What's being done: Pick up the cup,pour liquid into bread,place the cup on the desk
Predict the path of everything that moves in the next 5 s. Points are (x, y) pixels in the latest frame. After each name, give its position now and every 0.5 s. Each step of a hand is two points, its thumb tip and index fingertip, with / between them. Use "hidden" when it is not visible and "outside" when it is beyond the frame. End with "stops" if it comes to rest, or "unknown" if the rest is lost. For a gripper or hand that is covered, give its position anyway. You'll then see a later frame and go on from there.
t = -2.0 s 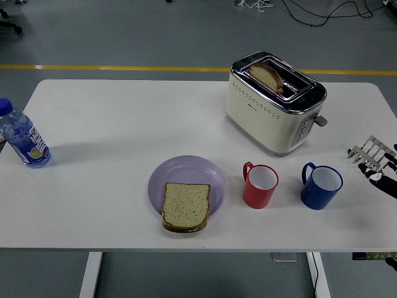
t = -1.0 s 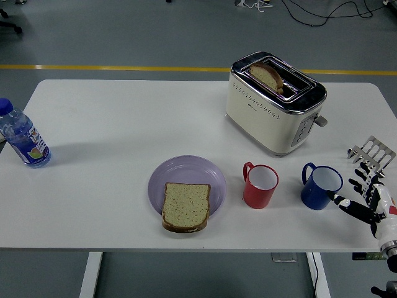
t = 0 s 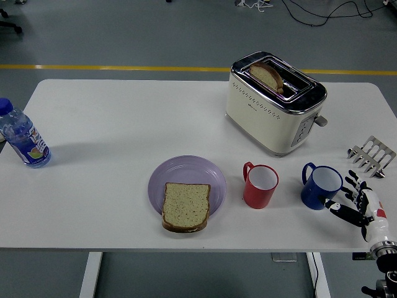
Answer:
blue mug: (321, 187) (321, 187) (322, 187) (322, 187) (322, 187) (323, 187) (324, 187) (327, 185) (335, 180) (350, 169) (365, 148)
five-fingered robot hand: (319, 197)/(349, 171) (311, 191)/(340, 167) (307, 188)/(333, 167) (306, 184)/(331, 167) (306, 184)/(330, 168) (307, 184)/(330, 169) (307, 186)/(332, 169) (309, 187)/(336, 169) (319, 179)/(347, 164) (335, 168)/(364, 155) (349, 149)/(381, 135)

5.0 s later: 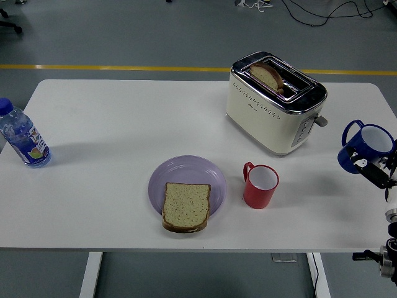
blue mug: (365, 148) (335, 140) (286, 133) (236, 135) (215, 128) (211, 132) (210, 132) (205, 133) (202, 136) (200, 136) (219, 118)
five-fingered robot hand: (349, 149)/(381, 135) (316, 143)/(347, 124) (268, 140)/(296, 114) (220, 145)/(243, 112) (202, 147)/(214, 109) (205, 151)/(202, 114) (209, 148)/(197, 116) (207, 148)/(191, 117) (207, 151)/(188, 121) (202, 151)/(185, 120) (211, 137)/(216, 98)

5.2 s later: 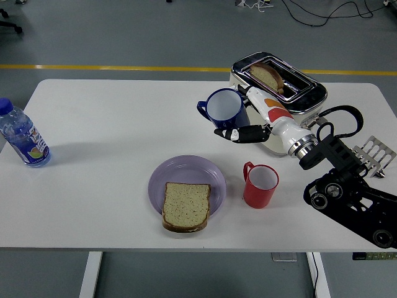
blue mug: (227, 111) (282, 116) (330, 114) (344, 135) (339, 151) (333, 168) (329, 177) (326, 183) (323, 187) stops
five-fingered robot hand: (215, 131)/(228, 89) (267, 123)/(292, 92) (312, 118)/(344, 97) (325, 138)/(358, 118) (320, 155)/(351, 135) (315, 172)/(344, 151) (313, 180)/(340, 160) (309, 186)/(335, 167) (307, 190)/(332, 170) stops

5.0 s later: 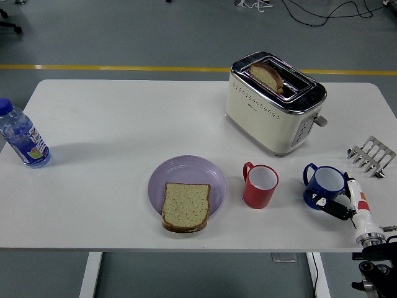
five-fingered robot hand: (306, 192)/(332, 169) (306, 192)/(331, 163) (311, 192)/(334, 160) (314, 195)/(335, 160) (318, 198)/(338, 159) (319, 192)/(342, 152) (332, 159)/(369, 118) outside outside (391, 131)/(396, 121) (387, 139)/(396, 133)

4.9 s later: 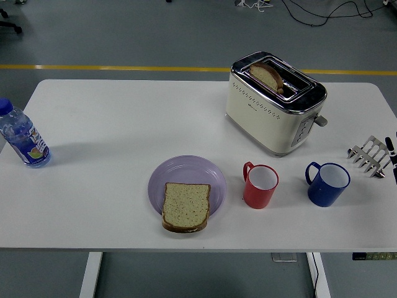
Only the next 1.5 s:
five-fingered robot hand: (387, 138)/(396, 132) (387, 143)/(396, 137) (385, 145)/(395, 139) (380, 145)/(391, 140)

